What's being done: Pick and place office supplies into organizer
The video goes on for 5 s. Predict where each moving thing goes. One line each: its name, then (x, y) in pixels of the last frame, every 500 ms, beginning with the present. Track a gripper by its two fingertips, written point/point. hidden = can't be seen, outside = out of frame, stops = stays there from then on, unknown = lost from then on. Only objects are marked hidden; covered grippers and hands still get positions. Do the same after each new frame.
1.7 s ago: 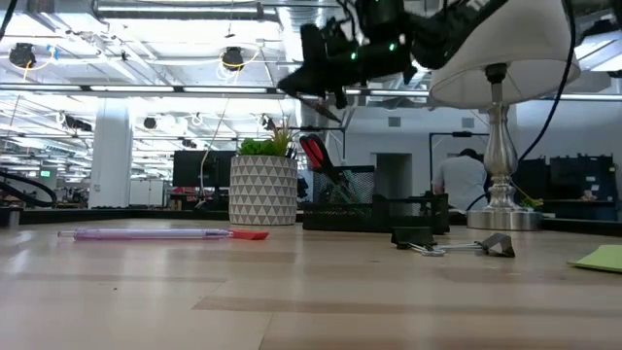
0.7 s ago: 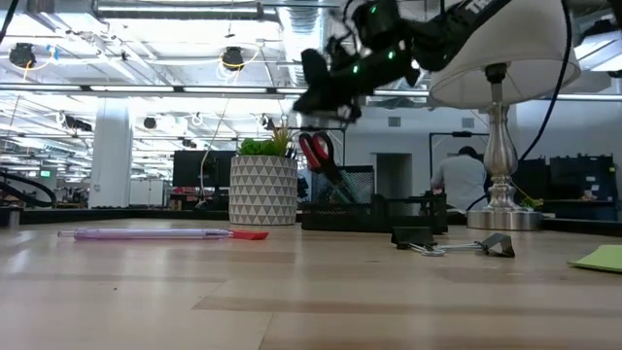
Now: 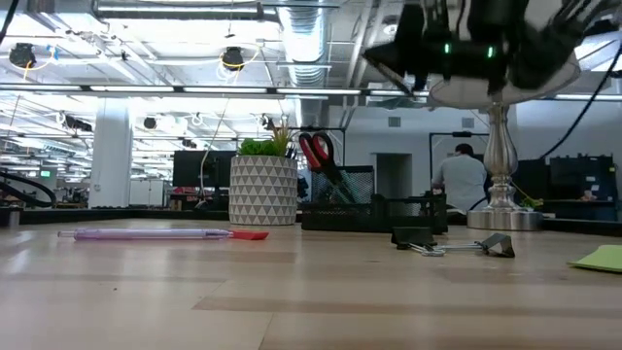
dark pen: (391, 78) (356, 124) (328, 161) (329, 171) (335, 185) stops
purple pen: (146, 234) (146, 234) (146, 234) (146, 234) (146, 234) (146, 234) (146, 234) (146, 234) (153, 234) (158, 234) (159, 234)
robot's left gripper: outside outside outside outside outside outside (129, 28)/(130, 23) (69, 193)/(69, 186) (70, 234)/(58, 231) (86, 227)/(73, 223) (92, 246)/(78, 248)
robot's right gripper: (364, 51)/(364, 51) (321, 85)/(321, 85) (301, 123)/(301, 123) (300, 128)/(302, 132) (331, 26)/(330, 33) outside outside outside outside stops

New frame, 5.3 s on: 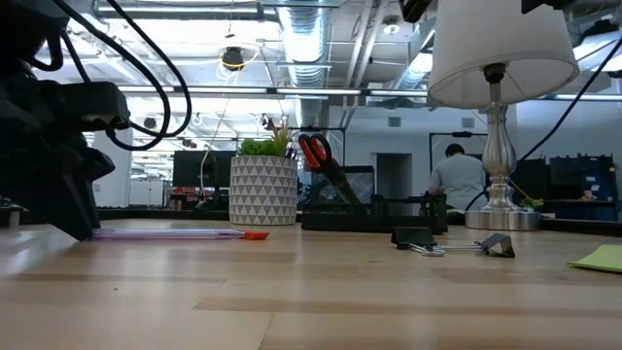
purple pen: (159, 234) (163, 229) (164, 228) (164, 228) (165, 223) (189, 188) (249, 151) (340, 138) (391, 131) (379, 134) (368, 137)
robot's left gripper: (84, 250)/(76, 253) (77, 253)/(76, 253) (72, 255)/(72, 255) (74, 254)/(74, 254) (91, 245)/(90, 245) (145, 154)/(141, 145) outside outside outside outside outside
robot's right gripper: outside (322, 47)/(320, 58) (216, 180)/(213, 182) (200, 240)/(198, 236) (208, 246)/(208, 245) (211, 227)/(211, 227) (296, 123)/(296, 124) (421, 122)/(421, 121) (408, 111)/(407, 110) (387, 126)/(384, 125) (375, 126)/(369, 124)

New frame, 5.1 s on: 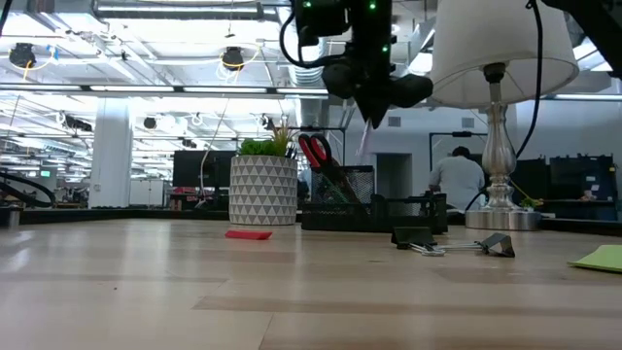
purple pen: (365, 137) (358, 168) (355, 181) stops
red eraser: (248, 234) (248, 234) (248, 234) (248, 234) (248, 234) (248, 234) (247, 234) (246, 234) (246, 234) (266, 215) (337, 147)
robot's left gripper: outside outside outside (165, 6)/outside (225, 74)/(220, 60) (265, 161)/(249, 144) (276, 232)/(252, 227) (266, 268)/(241, 264) (266, 269)/(256, 270) (276, 247)/(273, 245) (374, 153)/(375, 152)
robot's right gripper: (375, 127)/(369, 124) (370, 127)/(358, 120) (359, 39)/(356, 43) outside outside outside outside outside outside outside outside

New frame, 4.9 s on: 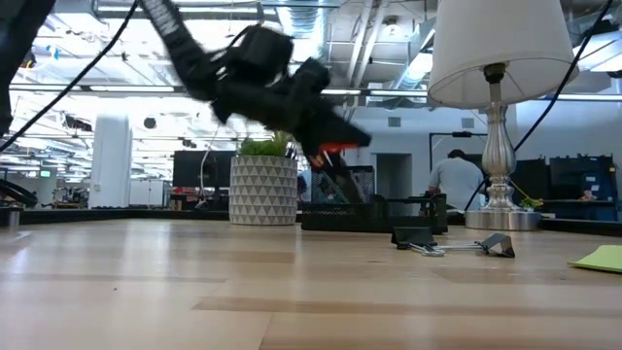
black binder clip: (416, 240) (416, 240) (416, 240) (416, 240) (414, 240) (407, 238) (400, 237) (381, 236) (356, 235) (346, 235) (345, 234)
black binder clip: (485, 246) (485, 246) (485, 246) (485, 246) (488, 246) (500, 247) (513, 248) (518, 248) stops
robot's left gripper: (368, 146)/(368, 144) (363, 178)/(363, 180) (360, 178)/(361, 183) (369, 164)/(371, 169) (412, 70)/(396, 69) (419, 212)/(389, 229) (435, 230)/(404, 250) (382, 223)/(358, 236) (382, 160)/(363, 161) (347, 187)/(313, 186) (356, 211)/(323, 214)

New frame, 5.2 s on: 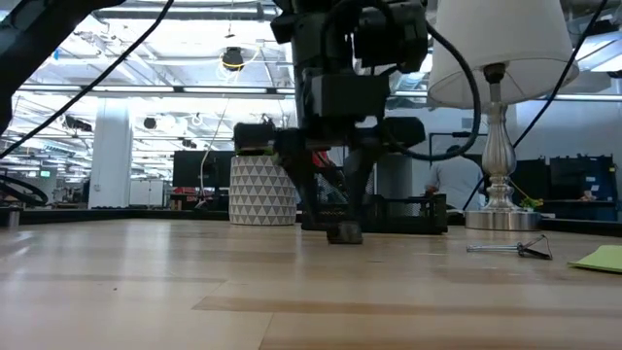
black binder clip: (345, 233) (343, 236) (337, 237) (337, 237) (349, 234) (358, 231) (361, 230) (359, 231) (356, 233) stops
robot's left gripper: (350, 221)/(316, 224) (360, 227)/(328, 232) (347, 231)/(316, 235) (357, 229)/(330, 234) (350, 229)/(340, 231) (356, 226)/(356, 226) (354, 223)/(354, 223) (360, 222)/(352, 225) (365, 219)/(355, 222) (365, 205)/(357, 200) (366, 243)/(358, 242)

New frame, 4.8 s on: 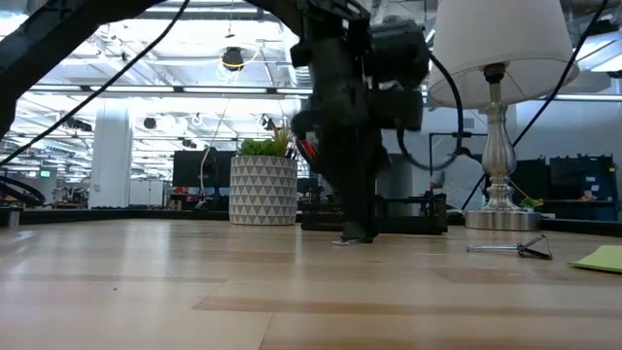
black binder clip: (355, 234) (356, 235) (361, 218) (359, 194) hidden hidden hidden hidden hidden hidden hidden
black binder clip: (518, 248) (518, 248) (518, 248) (518, 248) (518, 248) (518, 248) (518, 248) (518, 248) (518, 248) (515, 246) (456, 220)
robot's left gripper: (367, 220)/(360, 218) (366, 244)/(359, 245) (356, 225)/(355, 226) (357, 180)/(357, 180) (349, 176)/(344, 180) (404, 145)/(401, 140) (517, 100)/(516, 92) (539, 197)/(544, 193) (545, 245)/(555, 253) (529, 246)/(535, 252) (452, 209)/(455, 212)

